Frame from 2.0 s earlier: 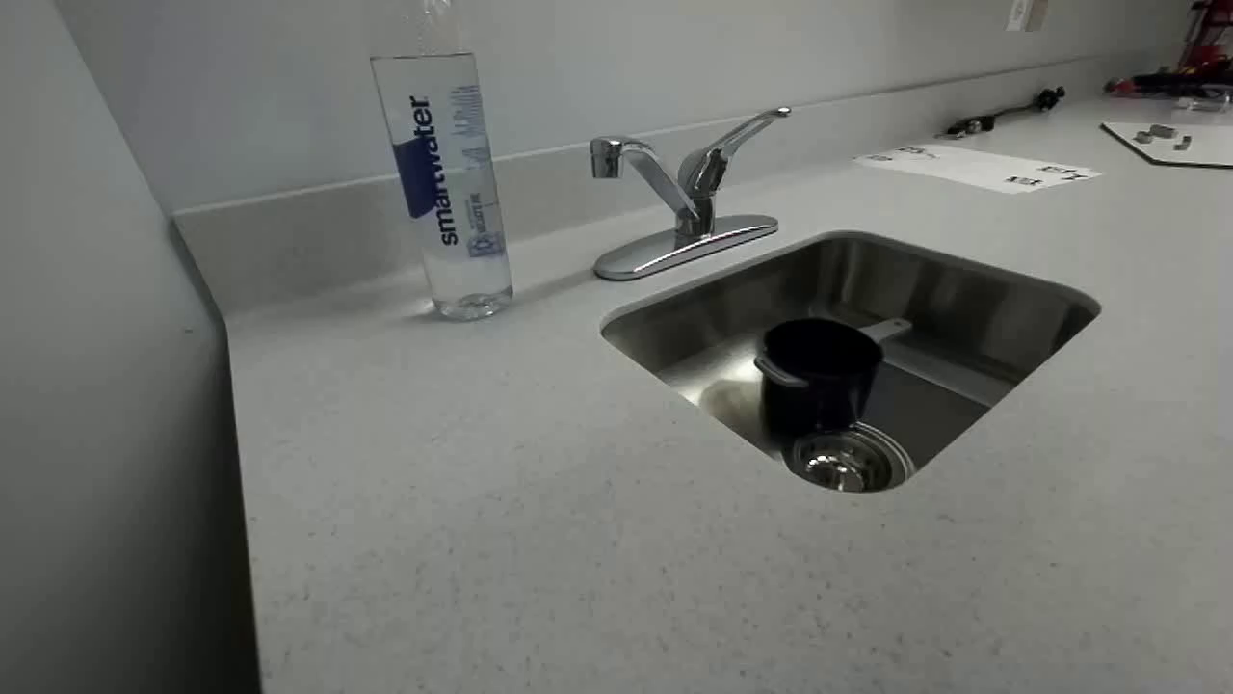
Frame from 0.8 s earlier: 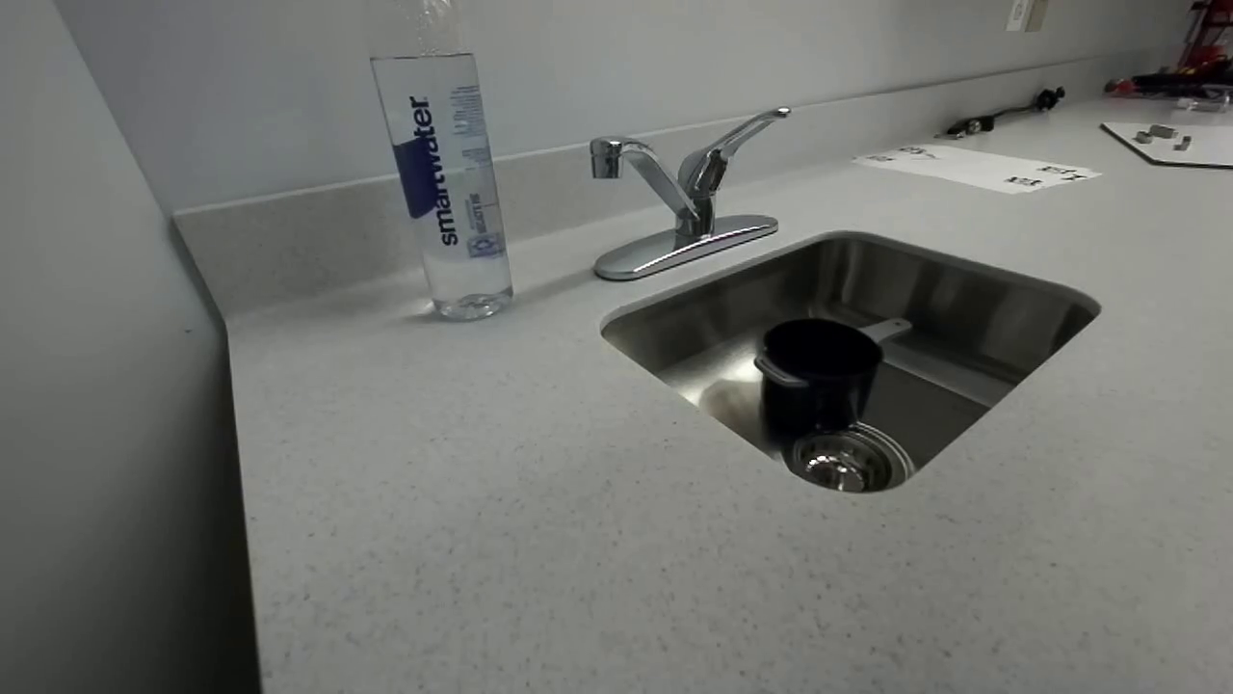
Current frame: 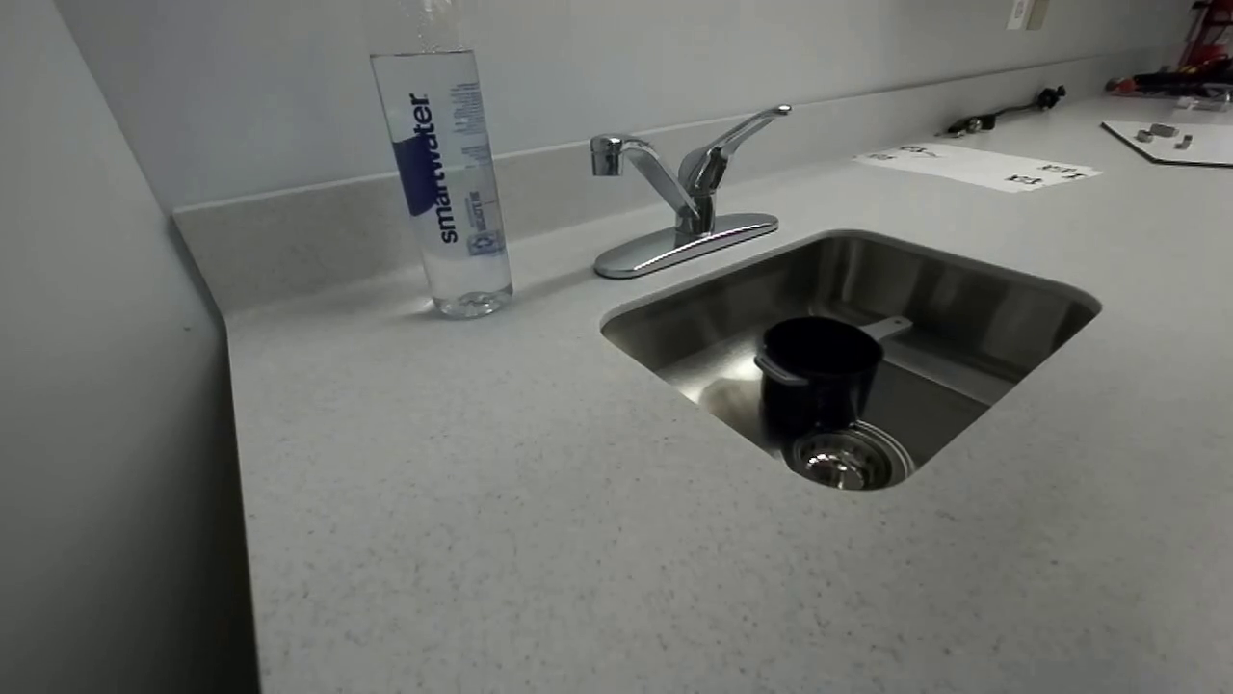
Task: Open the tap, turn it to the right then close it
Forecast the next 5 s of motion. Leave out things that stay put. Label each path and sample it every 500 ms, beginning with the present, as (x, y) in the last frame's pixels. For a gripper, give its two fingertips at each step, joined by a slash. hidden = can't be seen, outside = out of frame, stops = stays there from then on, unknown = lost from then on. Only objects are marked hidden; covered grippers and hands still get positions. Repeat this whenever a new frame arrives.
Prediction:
gripper: outside outside outside outside (1114, 43)/(1062, 59) (1027, 61)/(969, 74) (1026, 64)/(968, 78) (940, 101)/(883, 115) (857, 131)/(797, 141) (803, 137)/(740, 144) (774, 146)/(710, 152)

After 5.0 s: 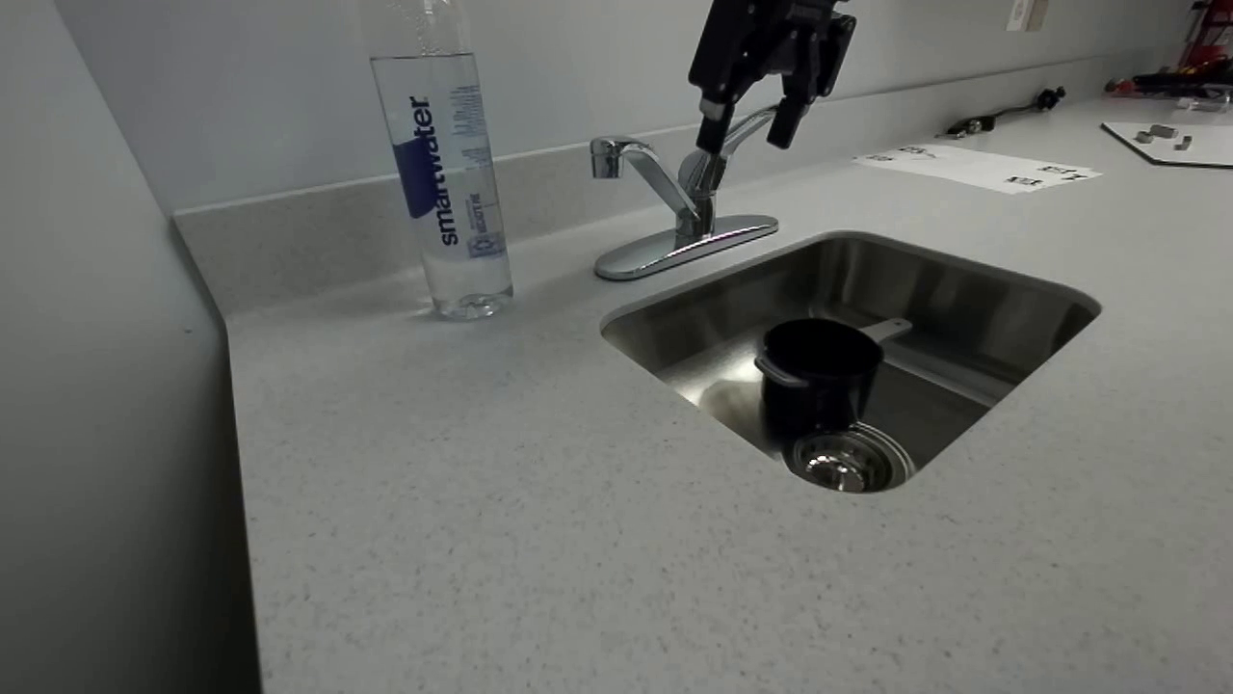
chrome tap handle: (730, 147) (717, 130) stops
gripper: (774, 146)/(710, 152) (734, 106)/(671, 109) (723, 92)/(659, 96) (719, 90)/(653, 93) (695, 60)/(621, 48) (687, 74)/(613, 64) (660, 96)/(586, 90) (639, 122)/(565, 120) (643, 150)/(569, 152) (644, 165)/(570, 167) (654, 165)/(583, 168)

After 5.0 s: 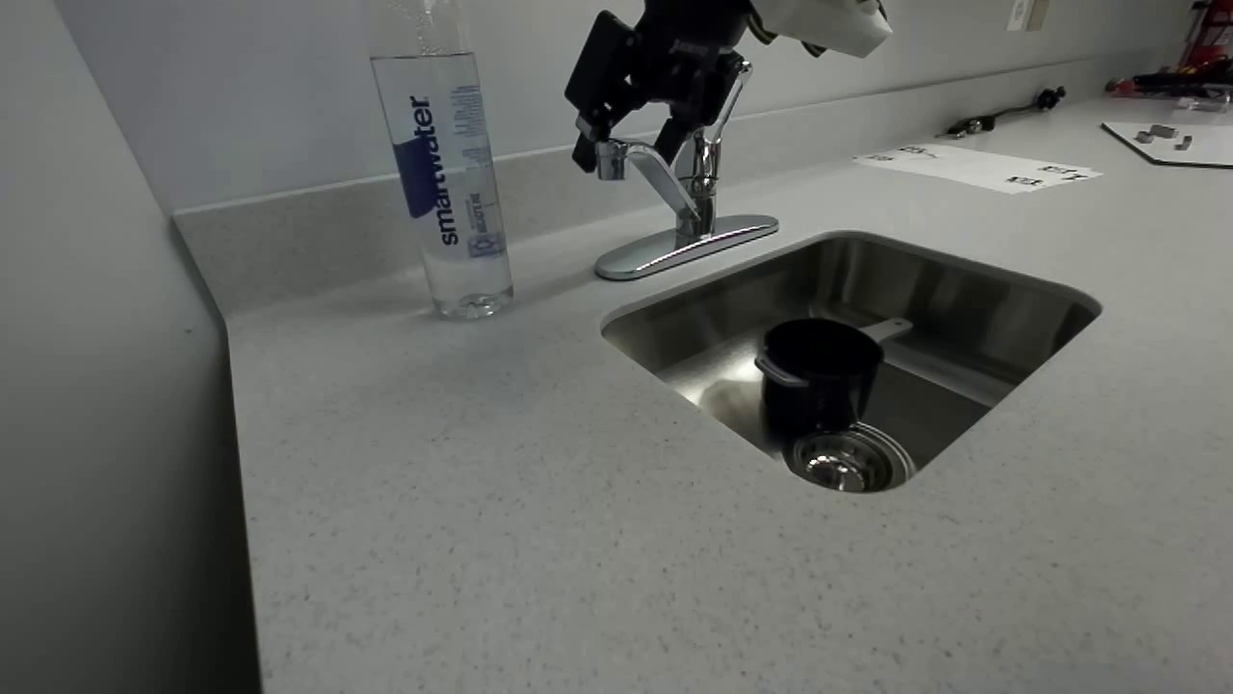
chrome tap spout: (651, 175) (693, 179) (741, 171) (781, 163) (813, 154) (806, 150) (798, 146) (789, 145) (780, 144) stops
gripper: (654, 165)/(583, 168) (711, 167)/(648, 173) (779, 163)/(722, 172) (860, 152)/(807, 161) (911, 142)/(857, 151) (942, 128)/(884, 140) (942, 115)/(882, 132) (922, 105)/(863, 125) (898, 79)/(839, 101) (871, 14)/(809, 30) outside

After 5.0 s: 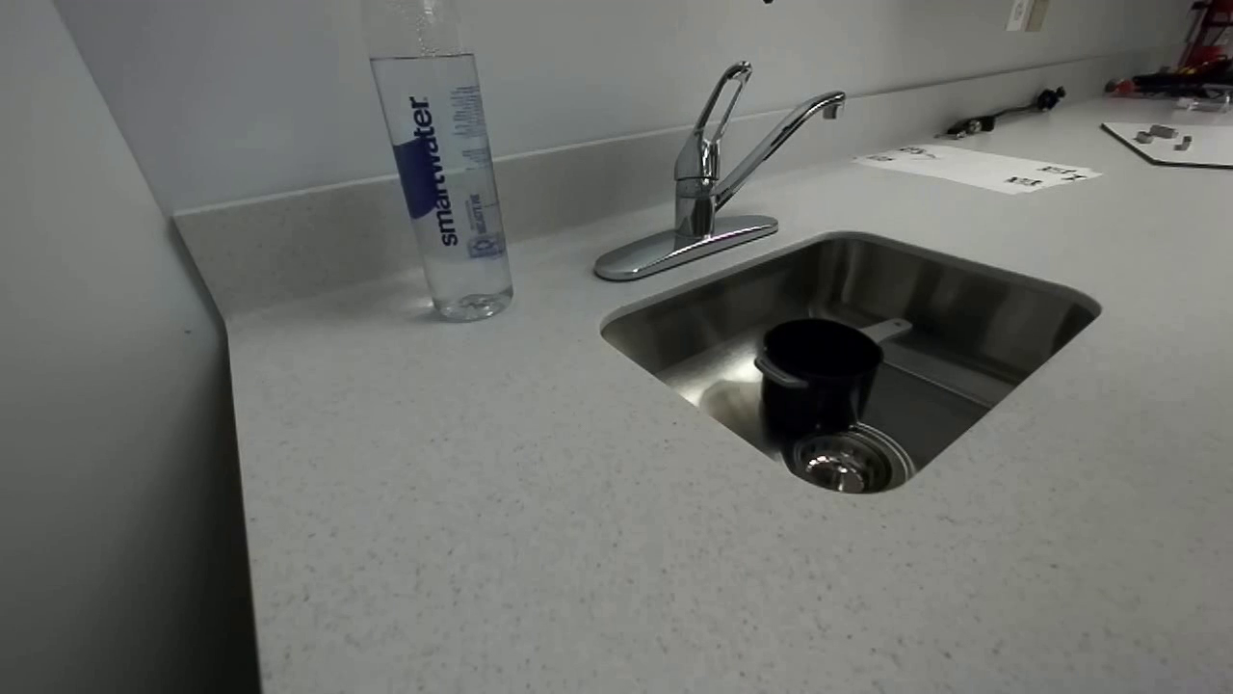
gripper: outside (782, 9)/(714, 8) (759, 47)/(689, 39) (755, 78)/(683, 68) (764, 110)/(689, 99) (792, 135)/(717, 127) (788, 79)/(713, 63) (796, 64)/(724, 48) (796, 83)/(724, 71) (797, 91)/(725, 80) (822, 112)/(749, 105)

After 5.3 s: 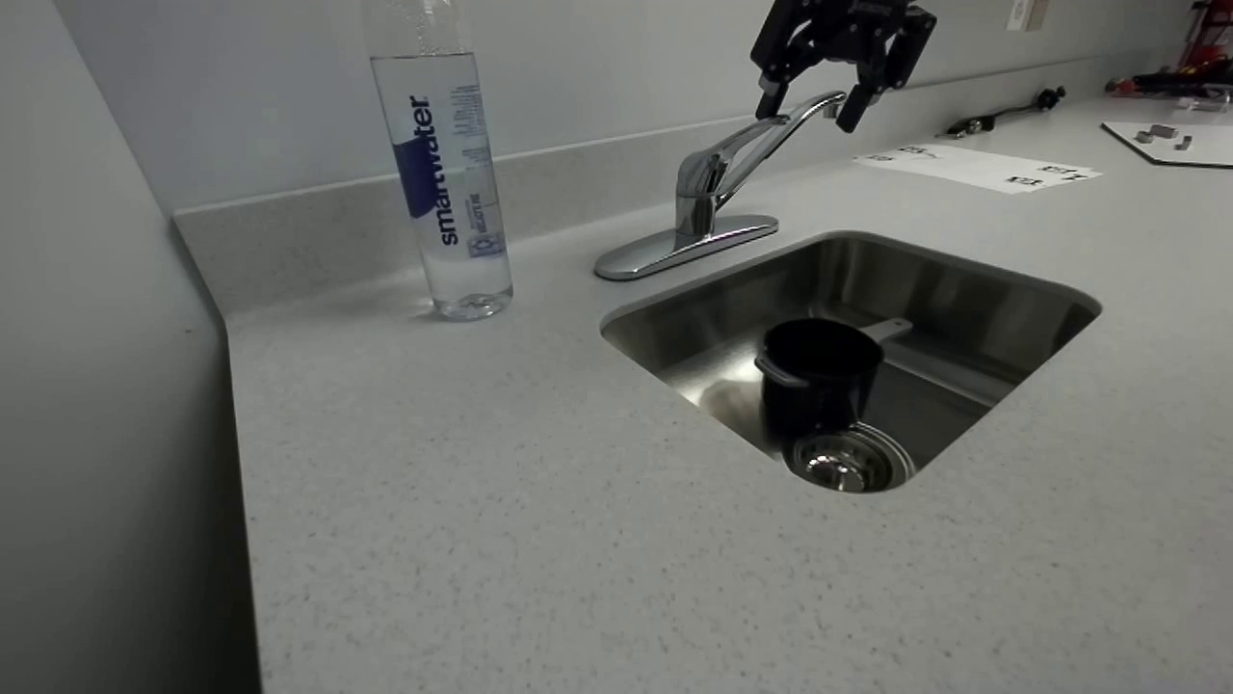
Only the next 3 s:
gripper: (840, 129)/(766, 124) (842, 126)/(768, 120) (863, 66)/(787, 54) outside outside outside outside

